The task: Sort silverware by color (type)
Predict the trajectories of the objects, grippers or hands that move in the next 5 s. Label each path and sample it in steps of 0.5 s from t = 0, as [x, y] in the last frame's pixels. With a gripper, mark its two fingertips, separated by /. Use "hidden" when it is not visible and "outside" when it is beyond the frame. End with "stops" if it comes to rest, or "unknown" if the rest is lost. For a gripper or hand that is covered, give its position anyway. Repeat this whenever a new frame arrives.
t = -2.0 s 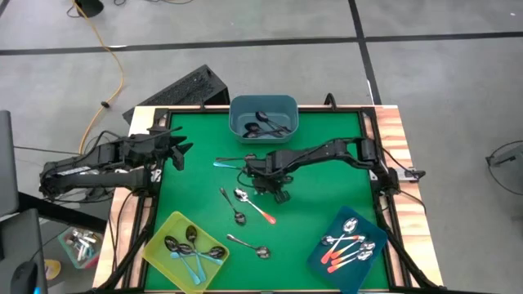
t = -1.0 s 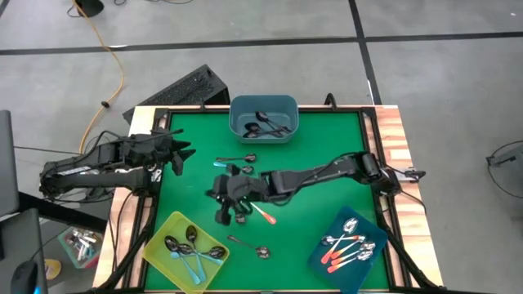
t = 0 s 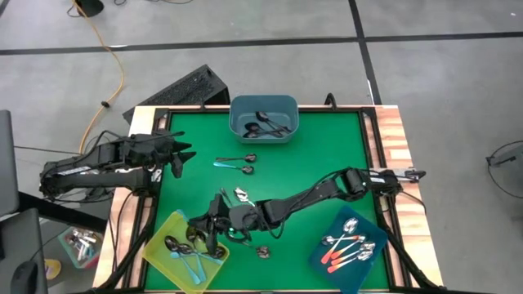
blue-handled spoon: [192, 225] [197, 239] [199, 245] [200, 248] [200, 252] [202, 255] stops
robot's left gripper: [192, 147]/[196, 153] [191, 147]/[195, 154] [191, 147]/[195, 154] [191, 147]/[195, 154] [191, 147]/[195, 154] [191, 147]/[195, 154] [191, 147]/[195, 154] [190, 145]/[195, 152] [189, 142]/[194, 148] [188, 138]/[193, 143] [186, 136]/[192, 140]
robot's right gripper: [188, 223]/[188, 223] [190, 237]/[190, 237] [195, 244]/[195, 244] [194, 241]/[195, 240] [196, 242]/[196, 240] [192, 236]/[192, 233] [199, 223]/[199, 222] [240, 179]/[240, 178] [278, 176]/[278, 175] [307, 165]/[307, 165] [275, 163]/[275, 160]

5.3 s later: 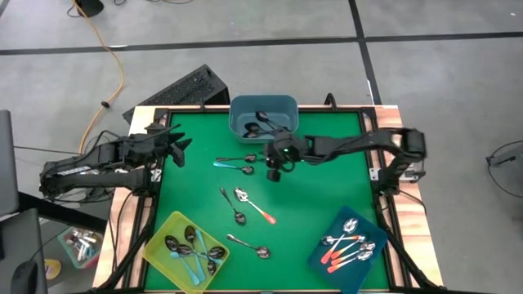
black spoon: [237, 158] [237, 158] [237, 158] [237, 158] [238, 157] [240, 153] [239, 153] [241, 166] [246, 136] [251, 107] [256, 109]
robot's right gripper: [258, 161]/[259, 155] [240, 155]/[241, 149] [247, 167]/[248, 161] [253, 163]/[254, 157] [254, 163]/[253, 157] [255, 165]/[253, 159] [258, 167]/[258, 166] [256, 176]/[256, 176] [247, 160]/[247, 159] [259, 125]/[259, 125] [276, 119]/[276, 119]

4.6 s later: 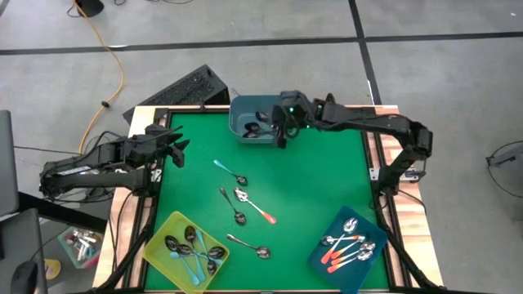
black spoon: [253, 101] [257, 111] [260, 121] [263, 123] stops
robot's left gripper: [183, 135]/[189, 140] [182, 134]/[188, 139] [181, 135]/[188, 140] [180, 135]/[187, 139] [180, 135]/[187, 139] [180, 135]/[187, 139] [180, 134]/[187, 139] [181, 135]/[187, 139] [185, 140]/[190, 145] [190, 149]/[194, 156] [191, 150]/[195, 157]
robot's right gripper: [264, 121]/[264, 121] [275, 123]/[275, 123] [273, 132]/[273, 132] [274, 135]/[274, 135] [274, 130]/[274, 130] [272, 132]/[272, 131] [270, 124]/[270, 121] [259, 116]/[259, 113] [264, 168]/[264, 165] [228, 222]/[229, 218] [233, 247]/[234, 243]

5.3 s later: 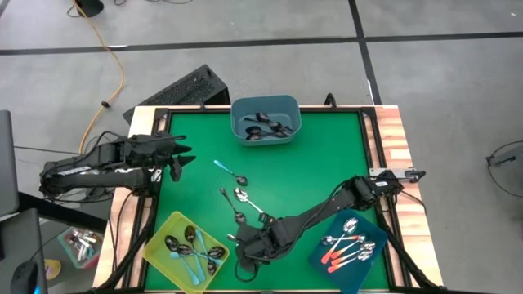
robot's left gripper: [192, 150]/[195, 157] [192, 150]/[195, 157] [192, 150]/[195, 157] [192, 150]/[195, 157] [192, 150]/[195, 157] [192, 150]/[195, 157] [192, 150]/[195, 157] [191, 149]/[195, 156] [189, 145]/[194, 151] [186, 140]/[191, 145] [183, 136]/[189, 140]
robot's right gripper: [248, 246]/[249, 242] [248, 250]/[251, 242] [245, 246]/[249, 235] [247, 250]/[251, 240] [252, 245]/[252, 244] [250, 246]/[250, 245] [246, 237]/[246, 237] [245, 215]/[245, 215] [243, 178]/[243, 178] [248, 147]/[248, 147] [253, 119]/[253, 119]

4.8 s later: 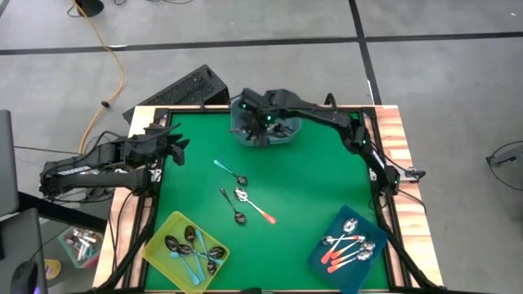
black spoon: hidden [266, 108] [266, 114] [265, 123] [265, 129] [266, 130] [266, 130] [266, 130] hidden [266, 130] [266, 130]
robot's left gripper: [183, 136]/[189, 140] [180, 132]/[187, 136] [181, 133]/[187, 137] [180, 133]/[187, 137] [180, 132]/[187, 136] [180, 132]/[186, 135] [180, 132]/[186, 135] [180, 132]/[187, 136] [183, 136]/[189, 139] [188, 143]/[193, 148] [188, 145]/[193, 151]
robot's right gripper: [251, 130]/[251, 130] [258, 112]/[258, 112] [260, 118]/[260, 118] [264, 123]/[264, 123] [266, 130]/[266, 130] [266, 131]/[267, 129] [265, 120]/[265, 115] [264, 115]/[266, 109] [262, 152]/[264, 146] [248, 183]/[251, 177] [251, 200]/[253, 194]

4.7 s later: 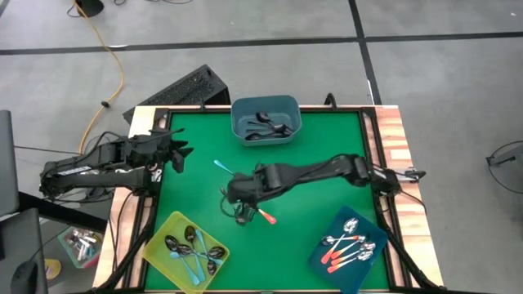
robot's right gripper: [247, 195]/[250, 188] [251, 200]/[253, 194] [246, 201]/[247, 194] [269, 173]/[269, 165] [325, 145]/[327, 137] [303, 161]/[305, 156] [284, 183]/[286, 179] [260, 202]/[261, 198] [252, 205]/[253, 200] stops

